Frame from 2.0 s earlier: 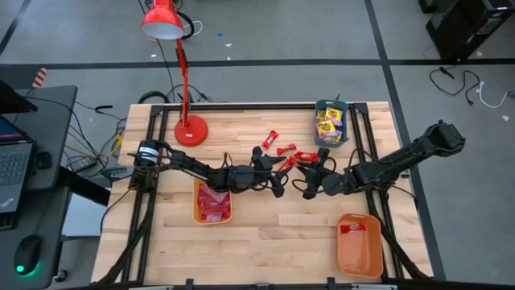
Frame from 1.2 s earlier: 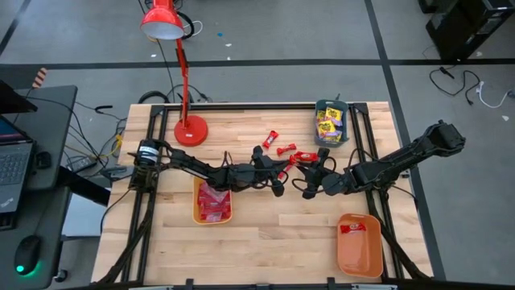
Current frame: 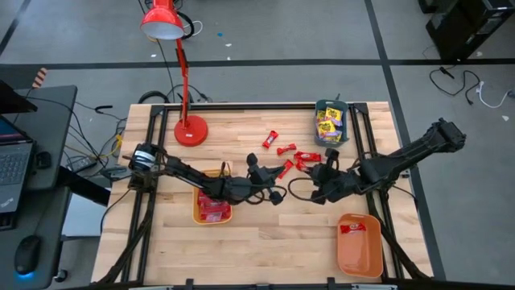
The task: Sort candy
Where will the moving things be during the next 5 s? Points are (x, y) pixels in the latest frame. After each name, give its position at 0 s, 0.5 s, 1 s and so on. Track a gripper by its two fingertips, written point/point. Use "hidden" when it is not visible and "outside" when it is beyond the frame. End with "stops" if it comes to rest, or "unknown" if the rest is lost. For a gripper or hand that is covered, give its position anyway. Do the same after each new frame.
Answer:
red candy bar: (304, 168) (334, 200) (355, 232) (354, 236) stops
robot's left gripper: (284, 167)/(284, 167) (269, 171)/(269, 171) (261, 172)/(261, 172) (261, 173)/(261, 173) (261, 173)/(261, 173) (261, 173)/(261, 173) (261, 173)/(261, 173) (261, 168)/(261, 168) (240, 164)/(240, 164) (229, 149)/(229, 149) (232, 134)/(232, 134)
robot's right gripper: (305, 171)/(305, 170) (338, 203)/(337, 202) (365, 240)/(365, 238) (361, 242)/(360, 241) (358, 243)/(357, 240) (357, 242)/(356, 237) (360, 243)/(360, 235) (328, 212)/(329, 205) (295, 163)/(297, 157) (290, 150)/(293, 145) (300, 162)/(301, 156)

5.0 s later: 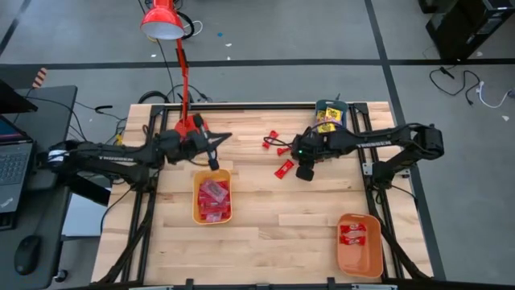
red candy bar: hidden hidden hidden hidden hidden (317, 180) (335, 200) (349, 223) (356, 242) (355, 254) (353, 253)
robot's left gripper: (232, 134)/(232, 134) (227, 120)/(227, 120) (227, 122)/(227, 122) (227, 122)/(227, 123) (227, 122)/(227, 123) (227, 122)/(227, 122) (227, 122)/(227, 122) (228, 124)/(228, 124) (230, 130)/(230, 130) stops
robot's right gripper: (300, 162)/(301, 156) (300, 162)/(303, 154) (300, 161)/(302, 154) (299, 161)/(300, 160) (298, 166)/(298, 166) (309, 178)/(309, 178) (332, 200)/(332, 200) (350, 225)/(350, 225) (357, 239)/(357, 239) (352, 257)/(352, 257) (350, 252)/(350, 252)

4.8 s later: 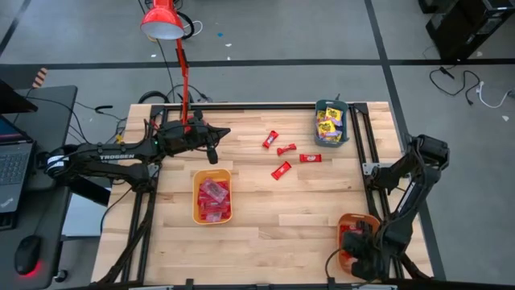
robot's right gripper: (351, 254)/(351, 254) (349, 252)/(349, 251) (350, 252)/(351, 249) (353, 255)/(356, 250) (340, 228)/(342, 224) (320, 184)/(322, 180) (305, 160)/(307, 156) (303, 150)/(306, 146) (302, 158)/(304, 155) (304, 157)/(304, 157) (307, 158)/(307, 158)

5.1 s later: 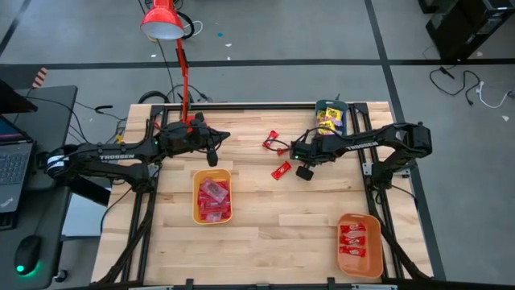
robot's right gripper: (307, 158)/(307, 158) (308, 165)/(308, 165) (301, 179)/(301, 179) (303, 179)/(302, 175) (303, 184)/(301, 173) (303, 184)/(302, 174) (302, 183)/(302, 179) (302, 183)/(302, 179) (304, 183)/(304, 182) (318, 179)/(318, 178) (317, 177)/(320, 172)

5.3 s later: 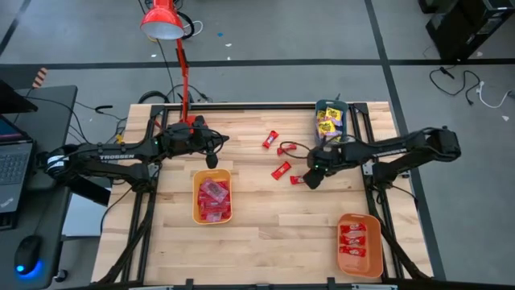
red candy bar: (300, 179) (299, 179) (299, 179) (298, 180) (298, 180) (298, 180) (298, 180) (294, 182) (289, 184) stops
robot's left gripper: (229, 138)/(229, 138) (229, 138)/(229, 138) (229, 138)/(229, 138) (229, 138)/(229, 138) (232, 146)/(232, 147) (246, 163)/(246, 163) stops
robot's right gripper: (311, 176)/(317, 171) (308, 179)/(314, 176) (307, 177)/(310, 176) (308, 176)/(308, 176) (307, 175)/(307, 175) (307, 178)/(308, 175) (311, 175)/(312, 173) (301, 185)/(302, 184) (289, 186)/(289, 185) (280, 189)/(280, 180) (281, 194)/(282, 183)

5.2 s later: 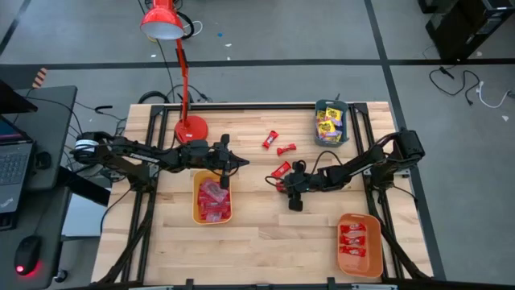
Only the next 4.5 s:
red candy bar: (286, 185) (286, 186) (286, 188) (286, 188) (282, 187) (277, 186) (272, 184) (277, 193) (279, 205) (271, 191)
robot's left gripper: (249, 163)/(249, 163) (249, 163)/(249, 163) (249, 163)/(249, 163) (248, 170)/(248, 170) (248, 175)/(248, 175) (248, 179)/(248, 179) (250, 176)/(249, 183) (256, 179)/(254, 187) (256, 182)/(254, 190) (256, 187)/(254, 195)
robot's right gripper: (282, 193)/(283, 186) (281, 192)/(282, 188) (282, 195)/(282, 190) (280, 194)/(281, 190) (278, 191)/(279, 187) (271, 188)/(272, 184) (266, 186)/(266, 183) (273, 197)/(273, 195) (272, 205)/(271, 204) (264, 185)/(264, 183)

